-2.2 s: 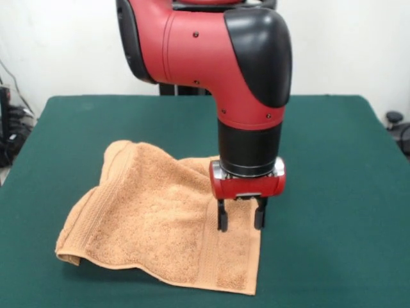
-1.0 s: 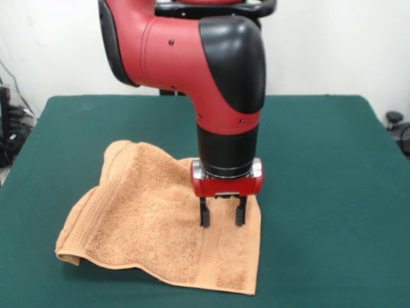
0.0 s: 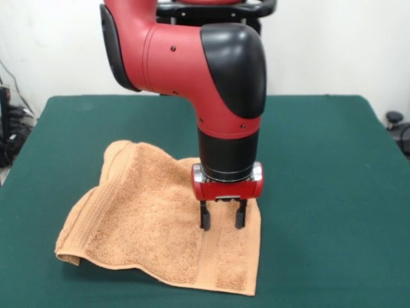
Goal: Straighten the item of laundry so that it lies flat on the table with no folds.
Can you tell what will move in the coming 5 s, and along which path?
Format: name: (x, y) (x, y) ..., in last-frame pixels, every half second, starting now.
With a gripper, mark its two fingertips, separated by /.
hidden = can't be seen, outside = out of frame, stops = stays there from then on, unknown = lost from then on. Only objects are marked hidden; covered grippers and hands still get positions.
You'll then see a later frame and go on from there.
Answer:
orange towel: (169, 218) (173, 219) (179, 220) (181, 221) (185, 222) (192, 224) (199, 225) (203, 226) stops
gripper: (239, 229)/(214, 230) (244, 230)/(218, 230) (257, 230)/(232, 231) (259, 230)/(234, 231) (262, 230)/(237, 232) (279, 230)/(254, 232) (299, 229)/(274, 232) (313, 231)/(288, 234) (315, 222)/(290, 226) (295, 192)/(269, 195) (275, 172)/(248, 175)

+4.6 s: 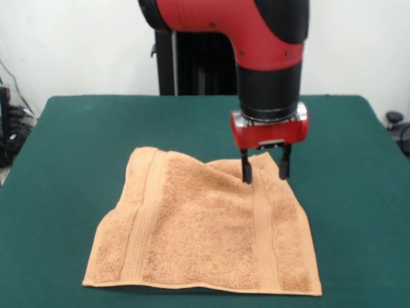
gripper: (284, 181)/(258, 183) (273, 170)/(246, 173) (277, 164)/(252, 166) (271, 160)/(246, 162) (252, 160)/(228, 161) (243, 177)/(220, 177) (240, 198)/(216, 199) stops

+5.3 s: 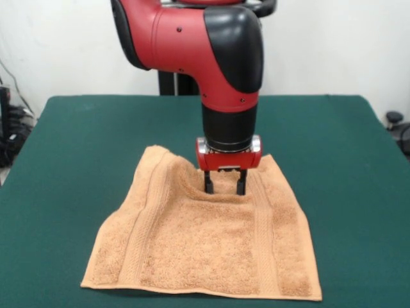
orange towel: (206, 230) (209, 229) (210, 228) (210, 228) (210, 228) (211, 228) (214, 227) (219, 226) (222, 225) stops
gripper: (240, 198)/(216, 198) (247, 194)/(224, 195) (254, 188)/(231, 189) (254, 187)/(232, 188) (254, 187)/(232, 188) (255, 187)/(232, 188) (261, 188)/(238, 189) (280, 188)/(258, 189) (288, 188)/(265, 190) (290, 189)/(267, 191) (269, 176)/(246, 177)

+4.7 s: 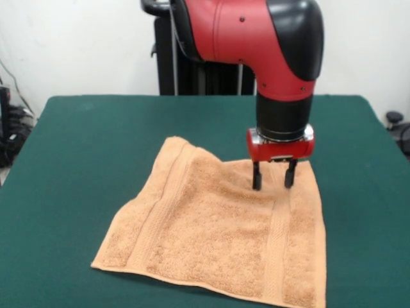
gripper: (289, 189)/(266, 190) (253, 166)/(229, 166) (210, 146)/(185, 145) (214, 148)/(189, 147) (218, 152)/(194, 151) (219, 153)/(195, 152) (219, 153)/(195, 152) (213, 158)/(190, 157) (191, 176)/(169, 175) stops

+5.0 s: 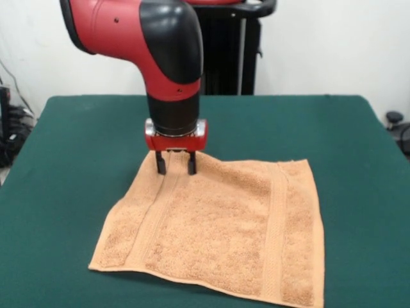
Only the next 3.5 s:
orange towel: (217, 224) (211, 224) (183, 219) stops
gripper: (190, 175)/(169, 175) (185, 175)/(163, 175) (134, 186)/(111, 185) (107, 190)/(83, 188) (100, 181)/(75, 179) (85, 170)/(57, 167) (82, 159)/(53, 156) (93, 155)/(65, 152)

